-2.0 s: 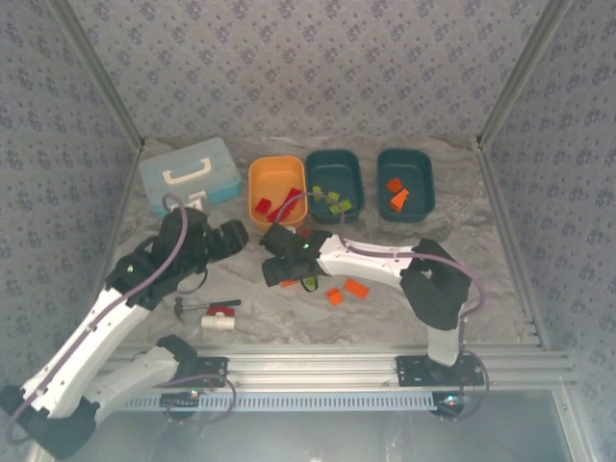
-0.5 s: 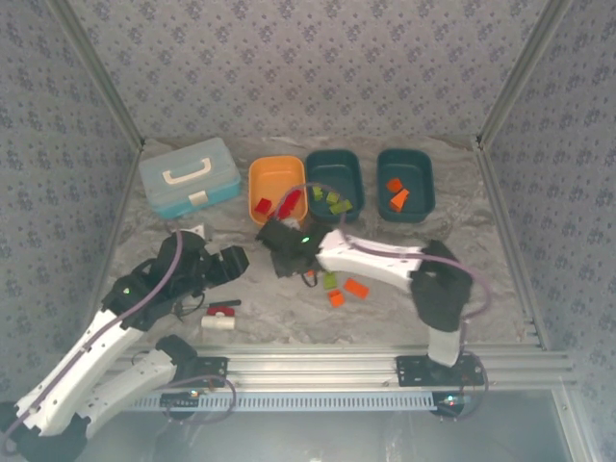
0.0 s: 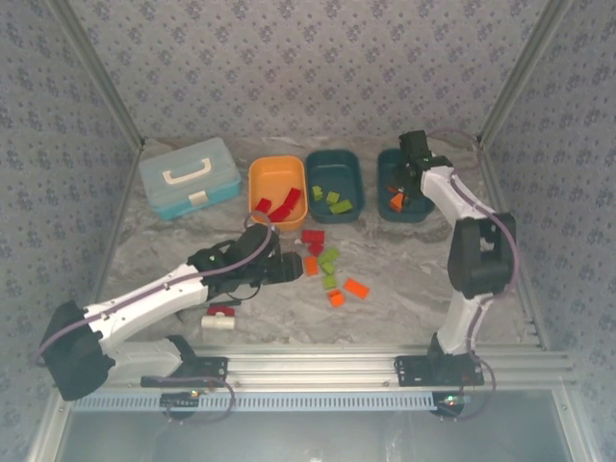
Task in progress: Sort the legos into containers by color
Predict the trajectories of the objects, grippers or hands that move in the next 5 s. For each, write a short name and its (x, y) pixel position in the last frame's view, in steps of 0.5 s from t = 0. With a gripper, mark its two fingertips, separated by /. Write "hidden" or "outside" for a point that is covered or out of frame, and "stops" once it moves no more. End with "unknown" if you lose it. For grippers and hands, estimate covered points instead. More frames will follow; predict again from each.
orange lego brick: (402, 191) (407, 177) (409, 181) stops
small red lego brick: hidden hidden hidden hidden (293, 262) (292, 260) (290, 257) (275, 213) (271, 186) (275, 190) (276, 191)
robot's left gripper: (275, 271)/(297, 267) (283, 264)/(306, 260) (288, 275)/(311, 271) (295, 267)/(318, 263) (273, 266)/(296, 258) (278, 263)/(300, 254) (286, 260)/(292, 257) (267, 201)/(275, 197) (267, 184)/(274, 181) (268, 187)/(276, 185) (267, 187)/(284, 183)
robot's right gripper: (397, 182)/(408, 188) (405, 168)/(414, 177) (402, 160)/(417, 175) (389, 129)/(411, 142) (346, 267)/(370, 264) (342, 275)/(365, 272) (344, 275)/(368, 273) (334, 285)/(359, 282) (324, 284)/(348, 282) (319, 294)/(343, 290) (326, 298)/(338, 295)

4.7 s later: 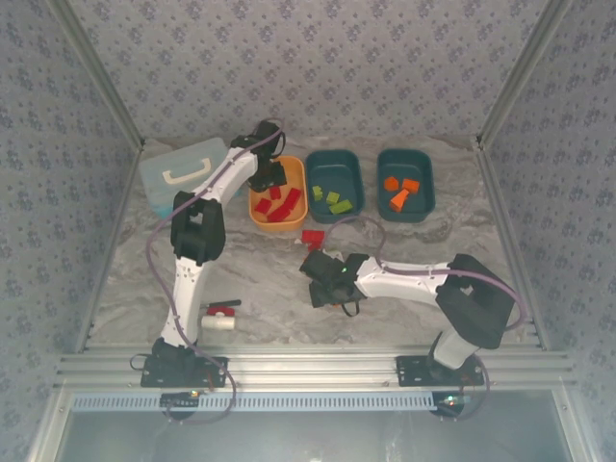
small orange lego brick: (336, 298) hidden (397, 207) (391, 191) (387, 193) hidden (386, 195) stops
robot's left gripper: (266, 188)/(279, 184) (269, 174)/(287, 170) (267, 237)/(289, 237) (266, 269)/(288, 269) (271, 276)/(294, 275) (297, 280)/(320, 278) (321, 287)/(342, 284) (320, 286)/(333, 284) (325, 273)/(333, 272) (323, 185)/(331, 183) (328, 187)/(335, 186)
robot's right gripper: (320, 296)/(343, 292) (325, 296)/(335, 293) (373, 203)/(384, 206) (390, 180)/(398, 184) (383, 180)/(399, 189) (376, 184)/(398, 191) (392, 260)/(414, 263) (391, 263)/(413, 266) (386, 267)/(407, 270) (368, 263)/(390, 266) (366, 262)/(388, 264)

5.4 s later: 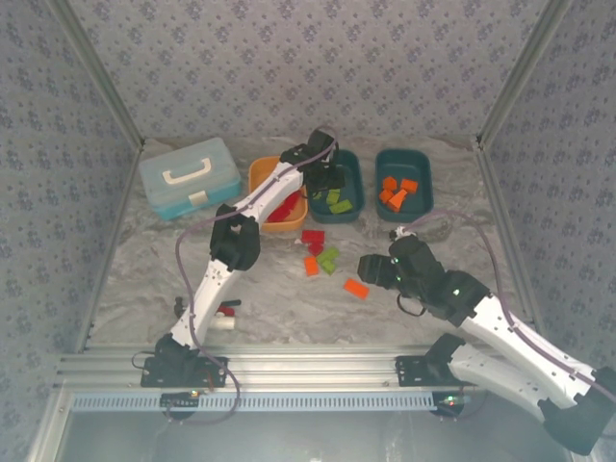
long orange lego brick: (356, 288) (356, 288) (356, 288) hidden (356, 288) (361, 283) (364, 275) (386, 216) (393, 176) (396, 171) (399, 166)
robot's left gripper: (326, 186)/(339, 184) (314, 162)/(330, 157) (248, 255)/(265, 247) (223, 298)/(237, 291) (241, 286)/(258, 279) (246, 279)/(262, 273) (255, 278)/(272, 272) (276, 275)/(294, 270) (287, 263)/(304, 258) (280, 261)/(298, 256) (284, 268)/(303, 264)
robot's right gripper: (362, 263)/(384, 266) (348, 265)/(370, 265) (342, 270)/(368, 269) (357, 285)/(389, 284) (347, 292)/(377, 287) (354, 281)/(374, 278) (359, 276)/(368, 276) (382, 208)/(390, 210) (394, 166)/(400, 169) (396, 164)/(400, 169) (399, 157)/(403, 164)

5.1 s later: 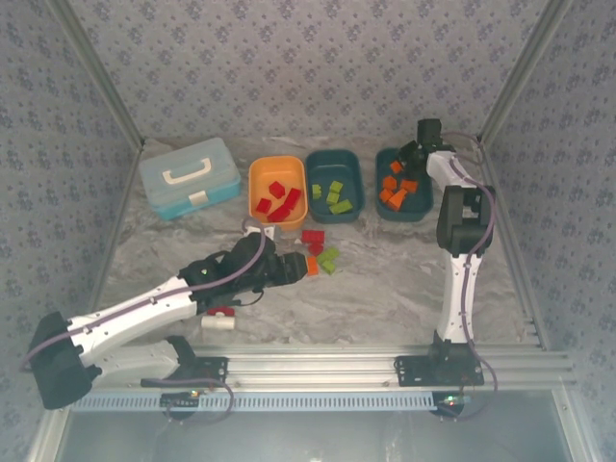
robot's left gripper: (285, 267)/(304, 264) (282, 268)/(301, 265) (277, 260)/(296, 254) (285, 248)/(303, 242) (304, 240)/(325, 239) (307, 244)/(327, 244) (305, 245)/(325, 246) (308, 245)/(323, 247) (311, 246)/(320, 247) (310, 230)/(320, 231) (274, 182)/(284, 181)
robot's right gripper: (399, 158)/(404, 167) (394, 156)/(403, 168) (354, 166)/(371, 174) (344, 260)/(366, 261) (353, 270)/(375, 272) (355, 269)/(377, 272) (356, 271)/(378, 273) (356, 271)/(378, 274) (355, 271)/(377, 273) (355, 271)/(377, 273) (350, 268)/(372, 271)

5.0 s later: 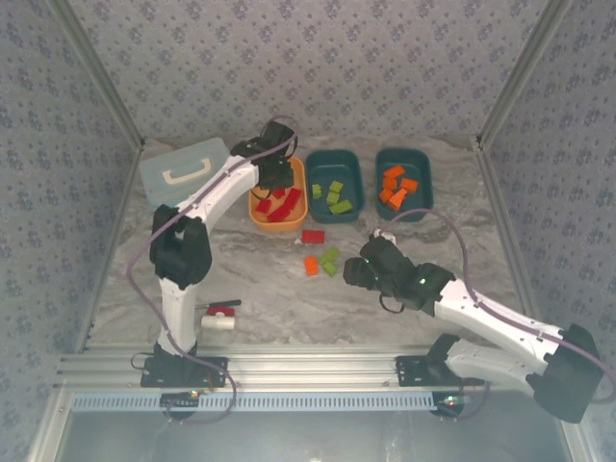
small green lego brick: (329, 269) (329, 269) (329, 269) (329, 269) (329, 269) (329, 269) hidden hidden hidden hidden (325, 166)
robot's left gripper: (274, 182)/(283, 181) (260, 168)/(269, 167) (259, 176)/(274, 175) (257, 162)/(279, 157) (252, 228)/(274, 222) (233, 259)/(255, 252) (230, 267)/(251, 259) (231, 267)/(252, 260) (243, 273)/(264, 267) (249, 274)/(269, 267) (250, 269)/(271, 262)
robot's right gripper: (350, 268)/(372, 271) (344, 269)/(365, 272) (343, 271)/(364, 274) (336, 266)/(357, 269) (332, 266)/(354, 271) (325, 260)/(346, 270) (322, 262)/(338, 273) (325, 262)/(334, 268) (331, 228)/(340, 233) (327, 173)/(335, 177) (324, 159)/(331, 163)

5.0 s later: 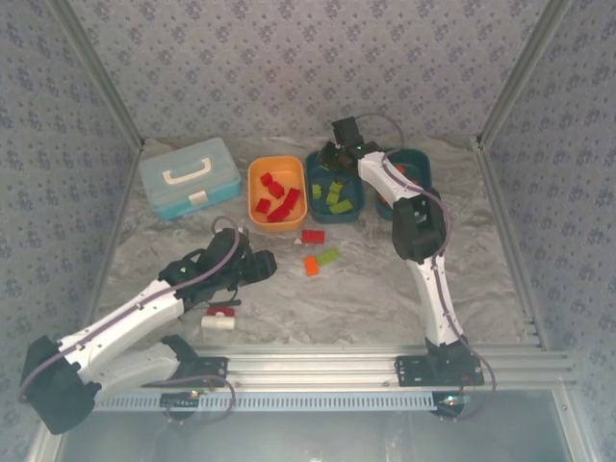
orange lego brick: (311, 266) (311, 266) (311, 266) (311, 266) hidden hidden hidden hidden hidden hidden (411, 196)
robot's left gripper: (250, 269)/(271, 263) (246, 267)/(267, 260) (247, 269)/(268, 262) (248, 271)/(269, 265) (248, 274)/(269, 267) (236, 267)/(255, 256) (234, 269)/(252, 258) (236, 271)/(254, 260) (251, 276)/(269, 267) (273, 277)/(292, 271) (276, 276)/(295, 271)
robot's right gripper: (324, 159)/(331, 163) (325, 165)/(333, 169) (325, 167)/(339, 173) (302, 161)/(319, 164) (308, 231)/(327, 229) (301, 272)/(326, 268) (304, 276)/(324, 273) (301, 266)/(310, 264) (314, 242)/(323, 242) (396, 196)/(405, 199) (413, 192)/(421, 195)

